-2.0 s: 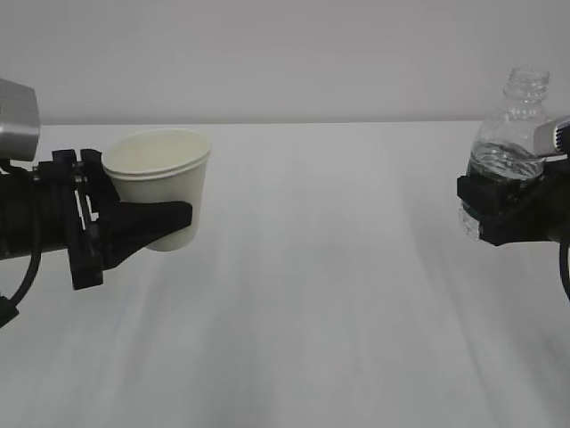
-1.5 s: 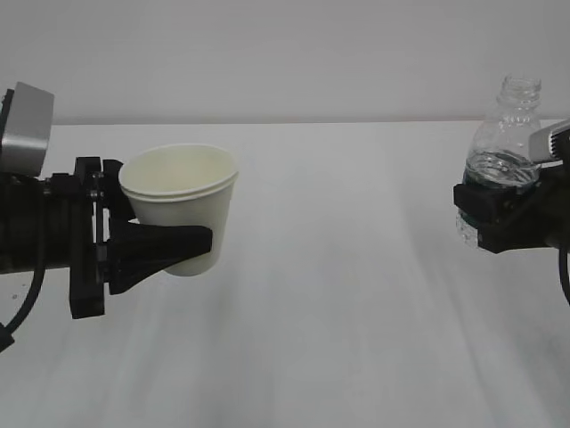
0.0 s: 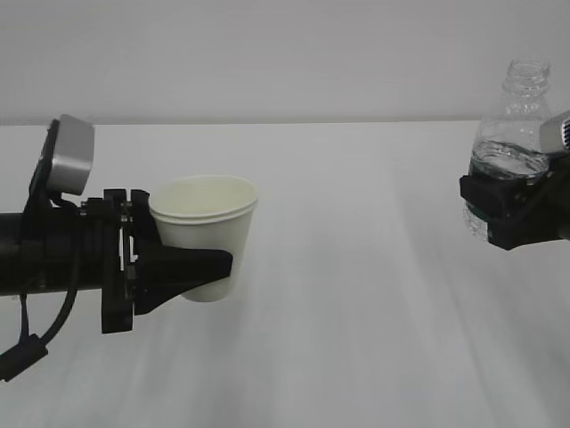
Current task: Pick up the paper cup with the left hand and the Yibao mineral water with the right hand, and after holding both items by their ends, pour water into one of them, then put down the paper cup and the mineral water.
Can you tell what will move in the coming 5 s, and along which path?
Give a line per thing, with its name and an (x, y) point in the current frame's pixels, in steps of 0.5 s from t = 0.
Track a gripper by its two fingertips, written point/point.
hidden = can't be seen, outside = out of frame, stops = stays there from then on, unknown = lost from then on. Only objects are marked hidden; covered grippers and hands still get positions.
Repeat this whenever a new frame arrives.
white paper cup: (205, 235) (237, 250) (259, 234) (288, 236) (312, 247) (319, 255) (322, 243) (325, 245) (344, 255) (350, 253) (351, 249)
clear plastic water bottle: (508, 159) (506, 163) (505, 167) (503, 170) (498, 175) (492, 180) (490, 176) (493, 178) (502, 170) (512, 162) (521, 156)
robot's left gripper: (217, 228)/(227, 258) (249, 247)/(260, 282) (267, 222)/(279, 255) (305, 235)/(316, 271) (313, 241)/(324, 279) (323, 243)/(333, 280) (326, 235)/(336, 272) (326, 235)/(337, 272) (352, 254)/(362, 295) (352, 245)/(364, 285) (354, 239)/(366, 279)
robot's right gripper: (466, 188)/(498, 170) (465, 196)/(497, 177) (463, 197)/(495, 178) (463, 199)/(494, 179) (460, 205)/(490, 184) (457, 216)/(485, 191) (457, 212)/(482, 183) (465, 216)/(489, 183) (478, 207)/(500, 171) (501, 186)/(523, 145) (500, 192)/(520, 149)

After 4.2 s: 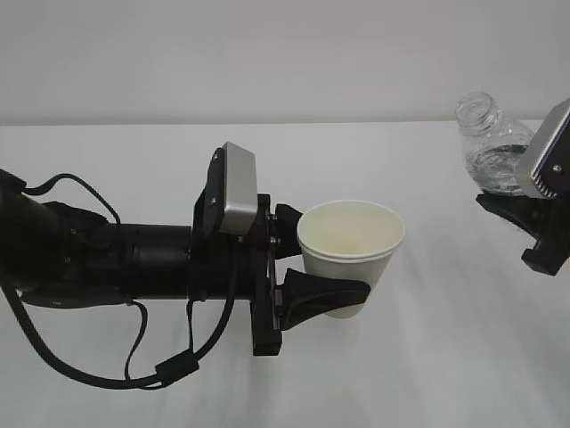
white paper cup: (349, 255) (350, 251) (362, 253) (386, 260) (391, 255) (390, 258) (397, 264) (411, 261) (419, 253) stops
clear plastic water bottle: (507, 166) (516, 160) (521, 158) (522, 163) (523, 167) (523, 173) (524, 167) (524, 162) (523, 168) (523, 172) (524, 175)
robot's left gripper: (352, 246)/(364, 286) (352, 245)/(364, 285) (358, 230)/(370, 269) (391, 248)/(402, 293) (394, 245)/(405, 289) (392, 247)/(403, 290) (394, 244)/(405, 286) (416, 247)/(427, 290) stops
robot's right gripper: (485, 201)/(506, 163) (501, 187)/(522, 145) (500, 194)/(519, 151) (502, 199)/(519, 155) (505, 201)/(521, 157) (507, 204)/(520, 160) (514, 204)/(524, 159) (518, 192)/(526, 146) (519, 195)/(525, 149) (520, 198)/(524, 152) (521, 200)/(524, 153)

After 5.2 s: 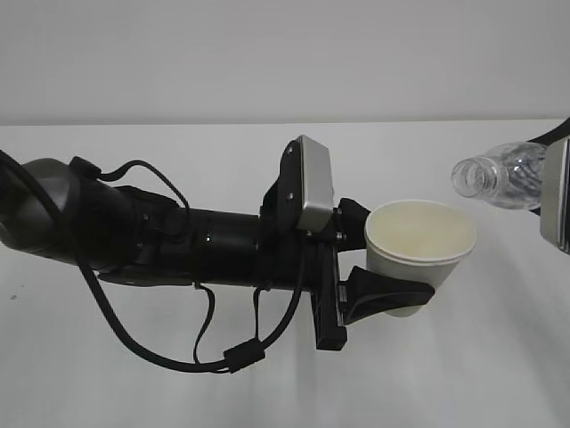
white paper cup: (418, 254) (421, 257) (424, 259) (426, 260) stops
robot's left gripper: (415, 245)/(427, 287) (416, 246)/(428, 288) (422, 250)/(434, 293) (423, 251)/(435, 295) stops
robot's right gripper: (521, 200)/(523, 153) (525, 192)/(527, 145) (515, 198)/(511, 150) (520, 195)/(517, 148) (523, 195)/(520, 148) (525, 195)/(521, 148) (528, 182)/(524, 135) stops

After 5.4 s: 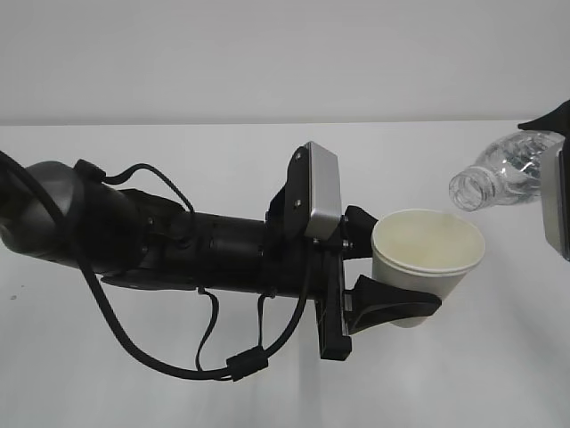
clear plastic water bottle: (523, 167) (510, 149) stops
robot's right gripper: (530, 179)/(525, 132) (517, 160)/(512, 112) stops

